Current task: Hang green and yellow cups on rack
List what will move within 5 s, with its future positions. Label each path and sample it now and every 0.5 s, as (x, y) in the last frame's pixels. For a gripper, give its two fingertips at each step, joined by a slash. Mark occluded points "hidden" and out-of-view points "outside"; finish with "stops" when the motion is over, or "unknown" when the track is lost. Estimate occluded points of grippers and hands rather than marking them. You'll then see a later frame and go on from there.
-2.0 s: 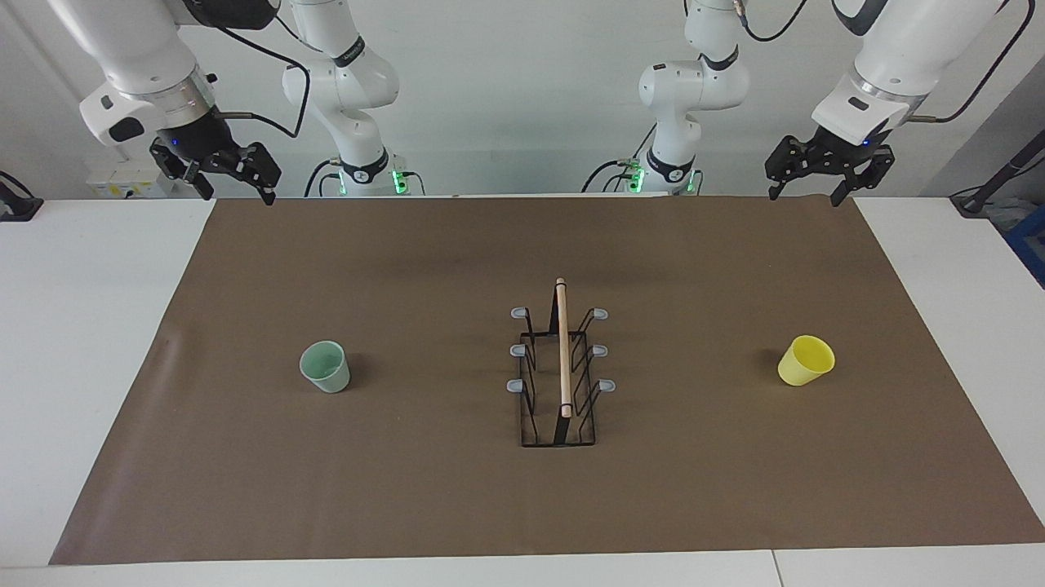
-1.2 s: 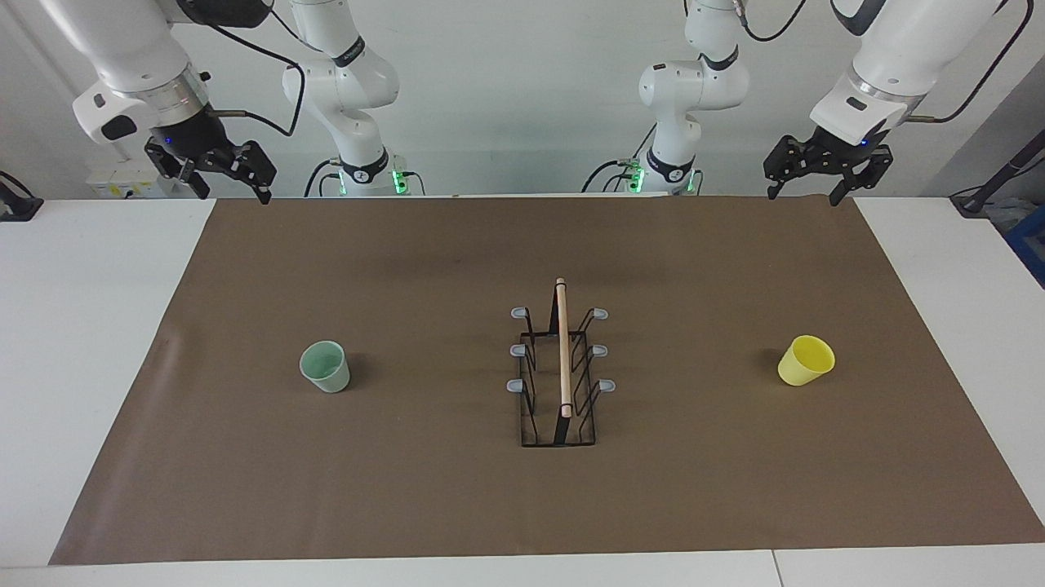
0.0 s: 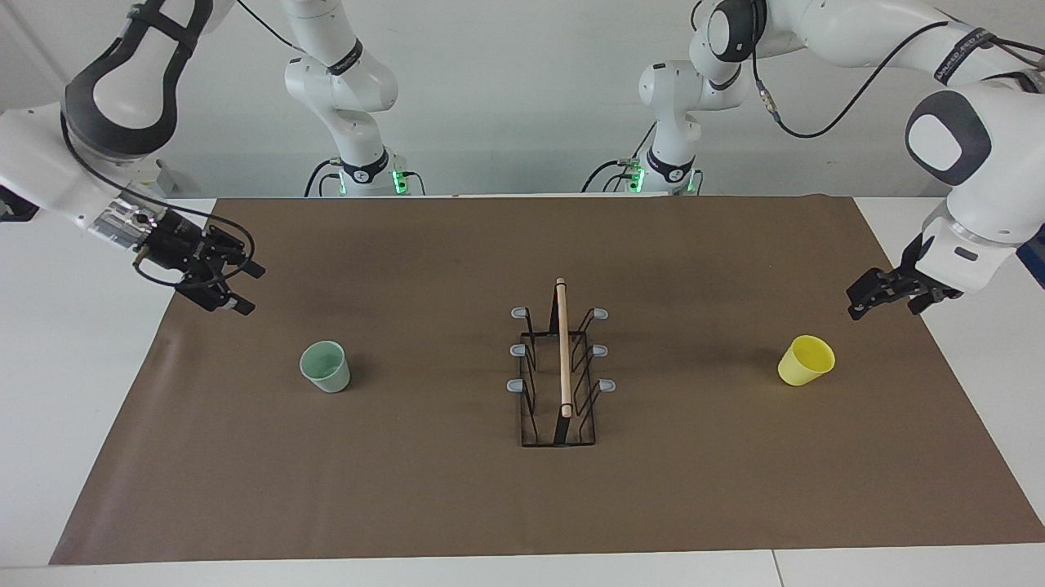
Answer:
green cup: (325, 367) (325, 367) (325, 367) (325, 367) (325, 367) (325, 367) (331, 369) (337, 366) (344, 356) (371, 339) (419, 329)
robot's left gripper: (857, 314)/(913, 309) (877, 354)/(912, 338) (877, 372)/(886, 341) (878, 369)/(868, 331) (862, 372)/(842, 334) (837, 373)/(808, 337) (835, 378)/(799, 345) (825, 380)/(788, 349) (823, 390)/(783, 360) (819, 389)/(781, 360) (809, 389)/(781, 368)
robot's right gripper: (262, 276)/(252, 310) (285, 316)/(263, 357) (306, 329)/(285, 372) (318, 340)/(299, 382) (330, 344)/(312, 386) (336, 349)/(318, 390) (345, 357)/(333, 385) (351, 365)/(344, 387) (351, 354)/(357, 356) (364, 351)/(382, 329) (413, 349)/(433, 314)

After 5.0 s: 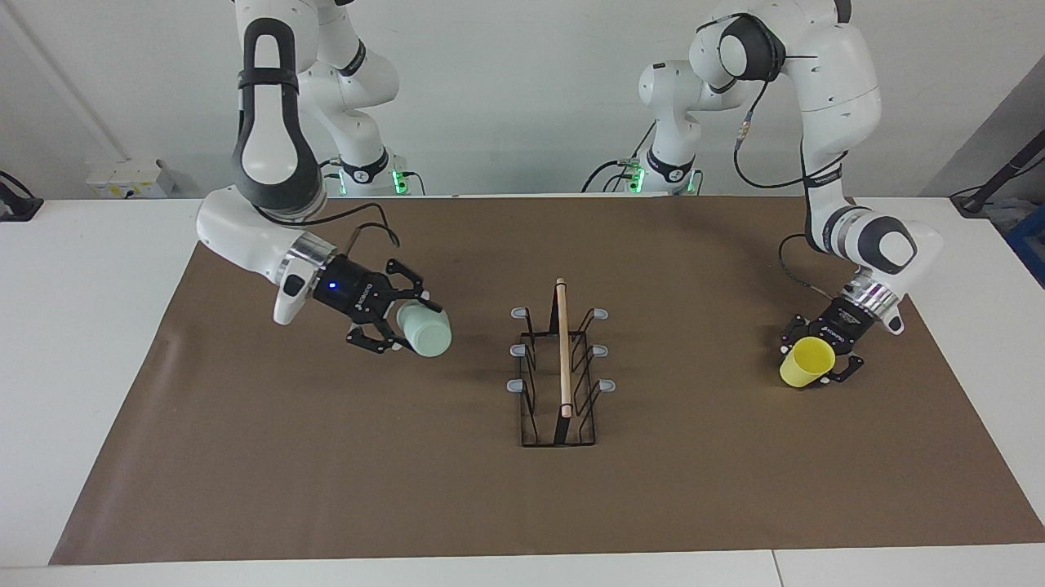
green cup: (423, 328) (484, 301) (503, 288) (511, 288) (511, 292) (513, 294) (518, 303) (518, 306) (520, 314) stops
yellow cup: (807, 362) (822, 355) (836, 345) (852, 333) (834, 327) (822, 316) (781, 319) (754, 325) (739, 325) (718, 315) (691, 297)
robot's left gripper: (809, 389)/(782, 368) (826, 384)/(796, 363) (839, 375)/(807, 354) (860, 365)/(828, 341) (841, 360)/(814, 334) (834, 349)/(813, 323) (800, 353)/(787, 326) (773, 359)/(765, 332) (761, 355)/(754, 328) (743, 343)/(740, 317) (709, 318)/(710, 294)
robot's right gripper: (421, 348)/(441, 313) (480, 322)/(499, 288) (501, 307)/(522, 274) (505, 306)/(526, 276) (505, 310)/(526, 280) (506, 311)/(528, 281) (512, 320)/(533, 290) (512, 324)/(532, 294) (505, 328)/(533, 288) (491, 326)/(524, 286) (451, 335)/(485, 295)

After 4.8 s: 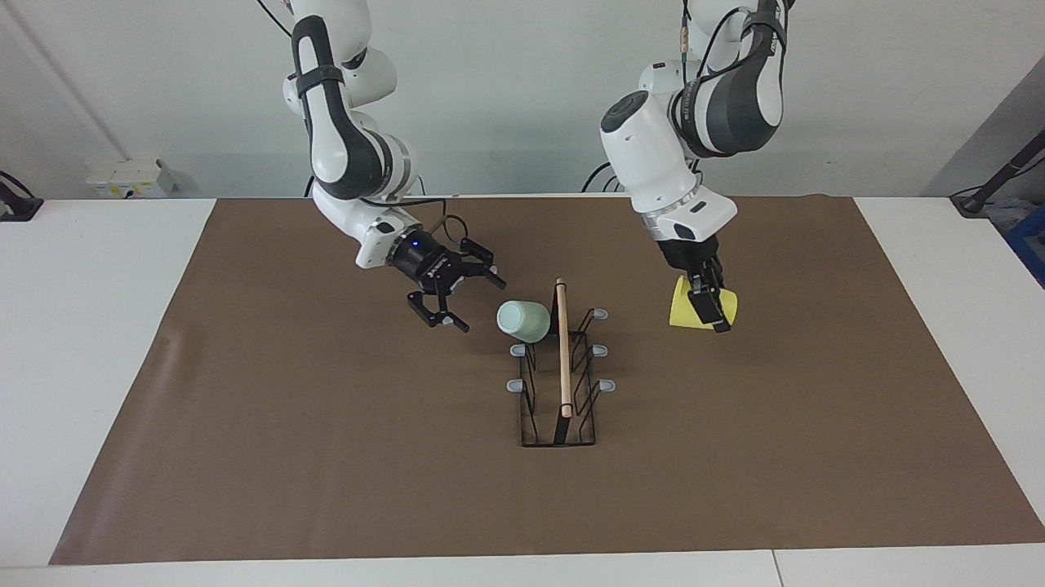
yellow cup: (702, 305) (677, 287) (650, 276) (625, 293) (623, 308) (614, 307) (605, 309) (599, 316) (598, 327) stops
robot's left gripper: (726, 330)/(726, 306) (698, 299)/(702, 276) (668, 291)/(675, 268) (641, 309)/(650, 285) (643, 323)/(652, 299) (627, 322)/(638, 298) (619, 328)/(631, 305) (612, 328)/(625, 305) (596, 326)/(615, 295) (593, 314)/(611, 281) (616, 318)/(633, 282)
robot's right gripper: (470, 328)/(504, 289) (422, 342)/(456, 301) (377, 346)/(416, 306) (320, 325)/(371, 294) (288, 282)/(345, 268) (266, 251)/(323, 246) (228, 198)/(284, 203) (225, 198)/(279, 204) stops

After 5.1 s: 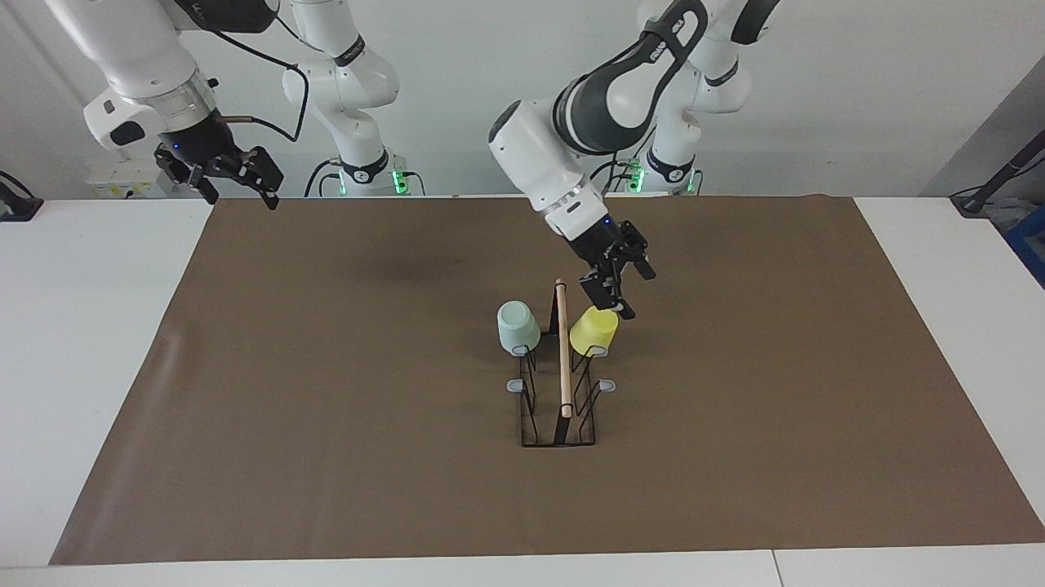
robot's left gripper: (630, 317)/(649, 280) (676, 316)/(705, 282) (725, 295)/(760, 269) (769, 268)/(818, 258) (812, 213)/(873, 212) (797, 196)/(860, 198) (794, 192)/(856, 193) (786, 183)/(845, 181) (786, 181)/(844, 179) (785, 185)/(842, 185) (784, 195)/(842, 196)

